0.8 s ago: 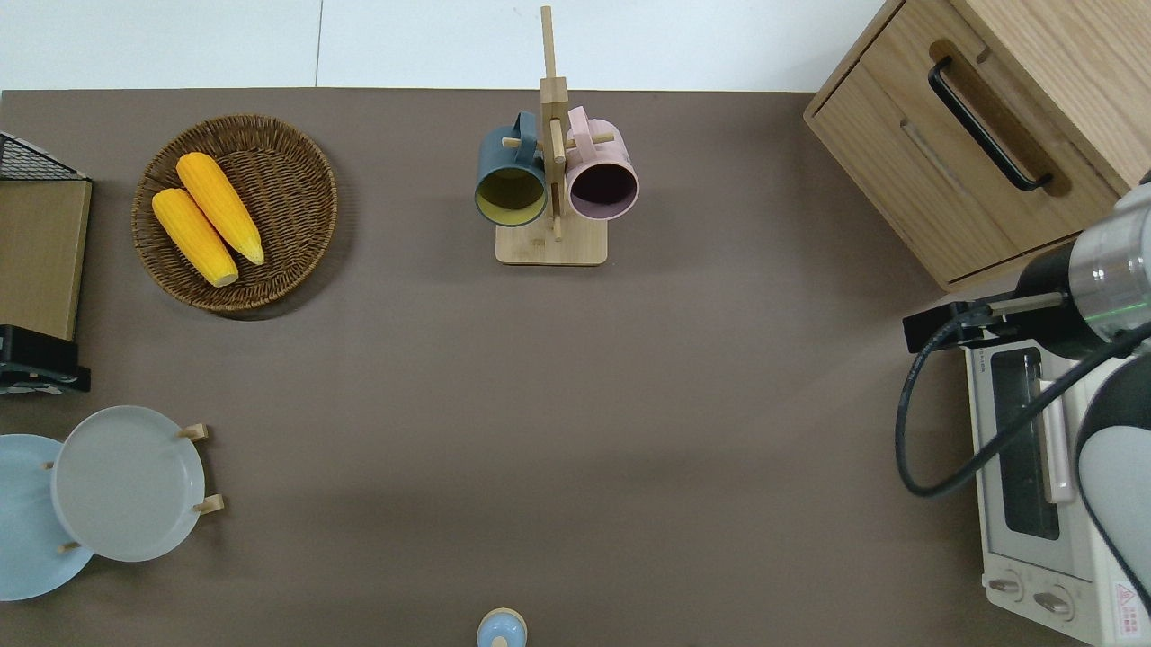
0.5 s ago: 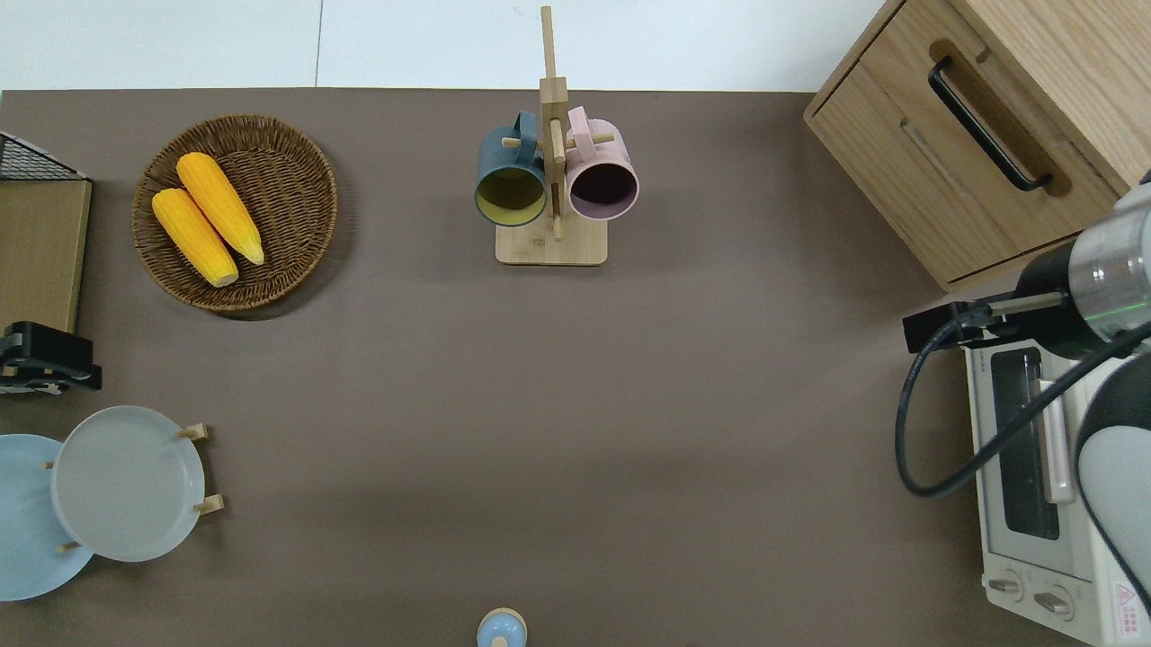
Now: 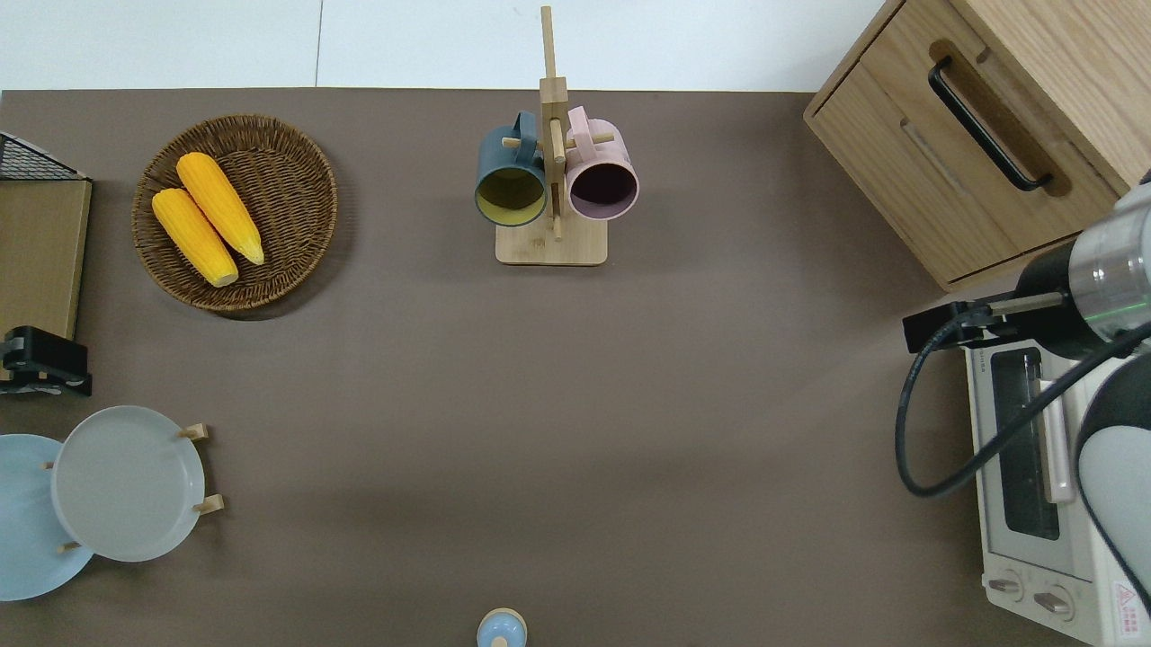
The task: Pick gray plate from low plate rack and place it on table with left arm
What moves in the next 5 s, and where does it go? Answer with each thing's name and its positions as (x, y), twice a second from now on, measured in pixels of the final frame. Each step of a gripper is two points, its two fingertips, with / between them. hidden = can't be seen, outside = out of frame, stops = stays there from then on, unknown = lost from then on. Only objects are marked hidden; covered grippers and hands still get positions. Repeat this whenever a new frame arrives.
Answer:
gray plate: (128, 483) (128, 483) (128, 483) (128, 483) (128, 483) (129, 481) (126, 467) (139, 450) (212, 422) (255, 420) (272, 427)
robot's left gripper: (84, 388)/outside (96, 423)/outside (114, 465)/(17, 473) (115, 491)/(21, 497) (95, 495)/(56, 499) (83, 493)/(71, 495) (64, 487)/(51, 489) (92, 466)/(80, 468) (163, 442)/(152, 445) (221, 437)/(212, 440) (230, 451)/(221, 454)

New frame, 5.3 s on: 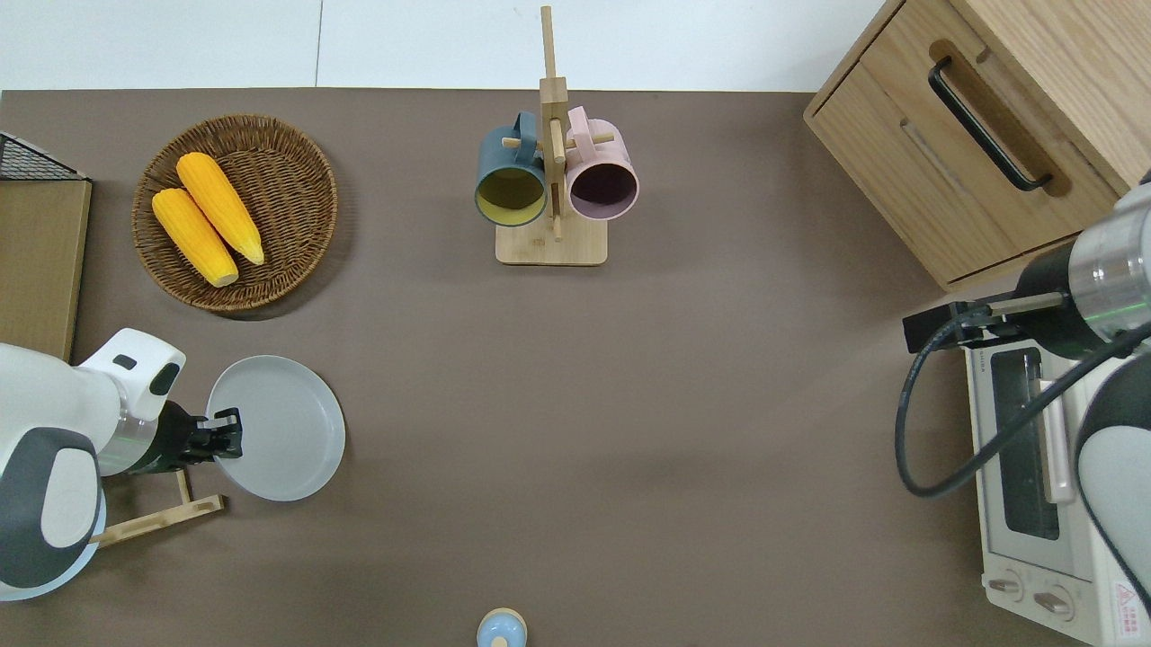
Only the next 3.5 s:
gray plate: (275, 428) (306, 421) (334, 417) (345, 417) stops
robot's left gripper: (237, 450)/(228, 453) (267, 445)/(258, 449) (316, 443)/(279, 460) (330, 431)/(268, 459) (256, 407)/(184, 442) (198, 390)/(114, 425) (133, 414)/(34, 429) (120, 410)/(27, 429)

